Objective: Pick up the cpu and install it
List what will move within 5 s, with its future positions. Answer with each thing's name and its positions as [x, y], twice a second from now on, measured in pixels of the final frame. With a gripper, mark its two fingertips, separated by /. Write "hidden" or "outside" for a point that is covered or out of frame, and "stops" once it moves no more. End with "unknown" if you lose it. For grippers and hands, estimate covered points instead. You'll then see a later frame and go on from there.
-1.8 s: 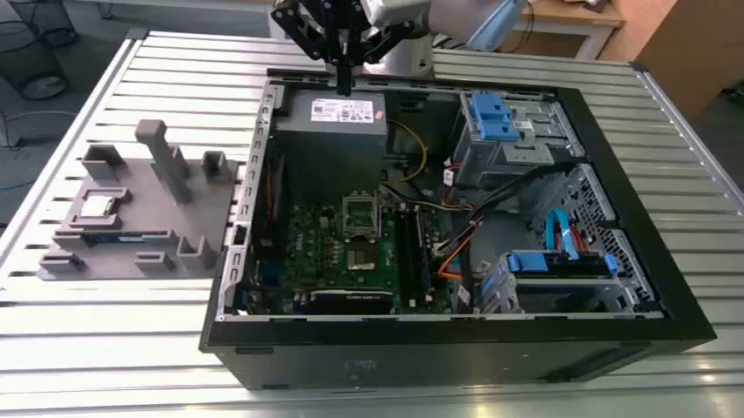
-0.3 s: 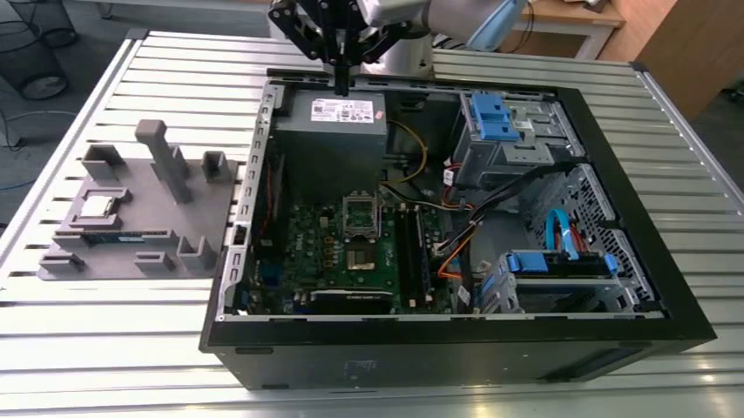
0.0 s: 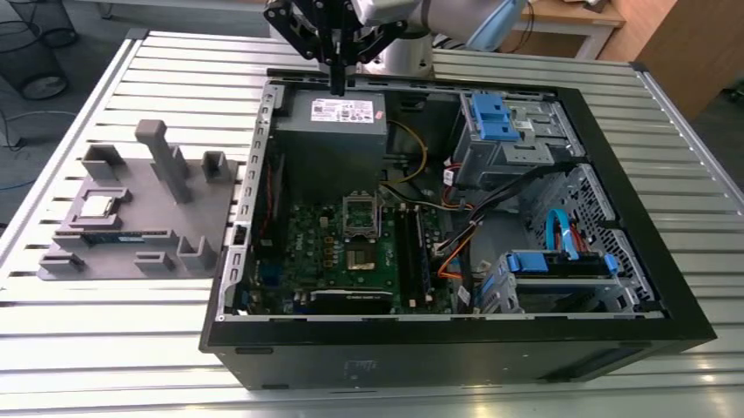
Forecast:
gripper: [339, 96]/[339, 96] [333, 96]/[333, 96] [328, 96]/[327, 96] [321, 96]/[321, 96] [315, 96]/[315, 96] [308, 96]/[308, 96] [301, 96]/[300, 96] [293, 96]/[292, 96] stops

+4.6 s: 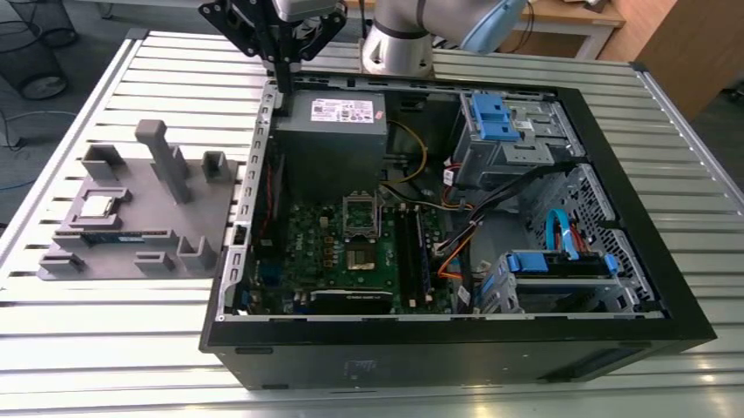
gripper: [289, 96]/[289, 96] [289, 96]/[289, 96] [286, 96]/[285, 96] [278, 96]/[278, 96] [272, 96]/[272, 96] [262, 96]/[261, 96] [253, 97]/[252, 97] [240, 97]/[239, 97] [225, 98]/[224, 98] [214, 99]/[213, 99] [209, 99]/[209, 99]

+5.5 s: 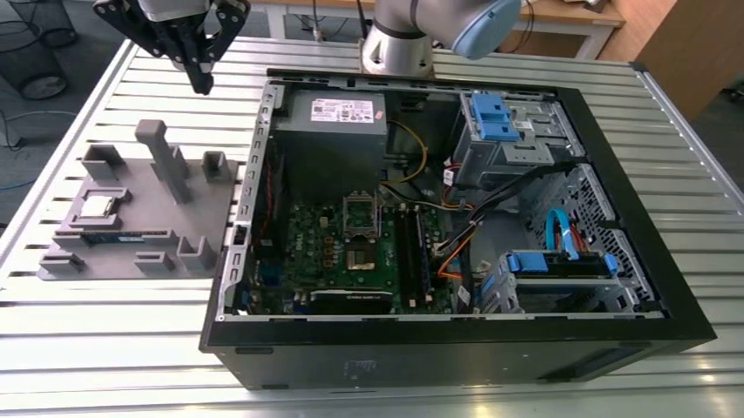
gripper: [208, 99]/[208, 99] [208, 99]/[208, 99] [204, 99]/[203, 99] [194, 99]/[194, 99] [181, 99]/[180, 99] [167, 100]/[166, 99] [155, 100]/[155, 100] [147, 100]/[147, 100] [146, 100]/[145, 100] stops

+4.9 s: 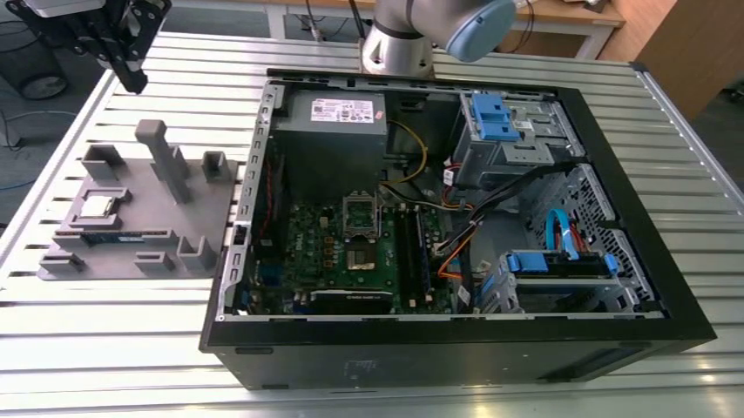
gripper: [142, 100]/[141, 100] [137, 100]/[136, 100] [131, 100]/[130, 100] [123, 100]/[122, 100] [113, 99]/[113, 99] [104, 99]/[103, 99] [97, 99]/[97, 99] [96, 100]/[95, 99] [95, 100]/[95, 100] stops

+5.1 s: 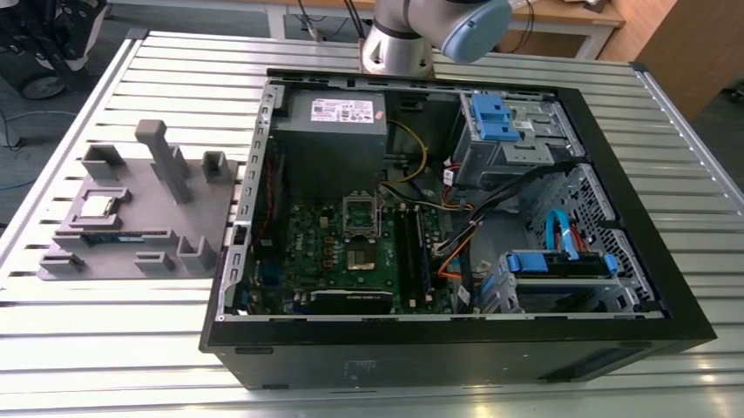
gripper: [89, 101]/[89, 101] [86, 102]/[86, 102] [83, 102]/[83, 102] [83, 102]/[82, 102] [82, 102]/[82, 102] [80, 103]/[79, 103] [79, 108]/[78, 108] [79, 115]/[79, 115] [77, 122]/[77, 122] [75, 128]/[75, 128] [74, 135]/[74, 135]

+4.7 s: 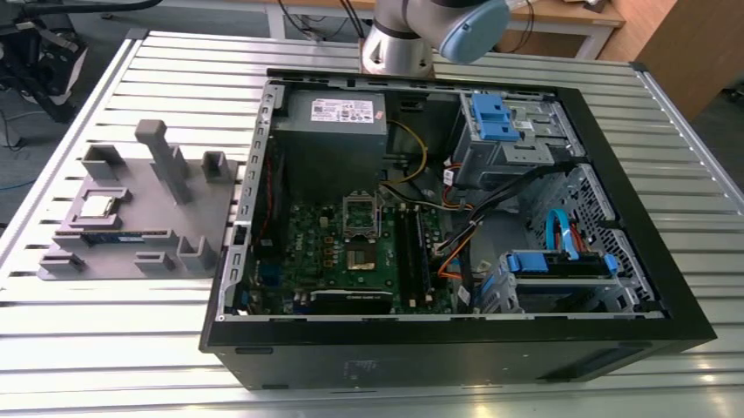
gripper: [75, 131]/[74, 131] [73, 138]/[73, 138] [73, 145]/[72, 145] [74, 153]/[74, 153] [77, 160]/[77, 160] [80, 167]/[79, 167] [82, 173]/[82, 173] [85, 179]/[85, 179] [87, 184]/[87, 184] stops

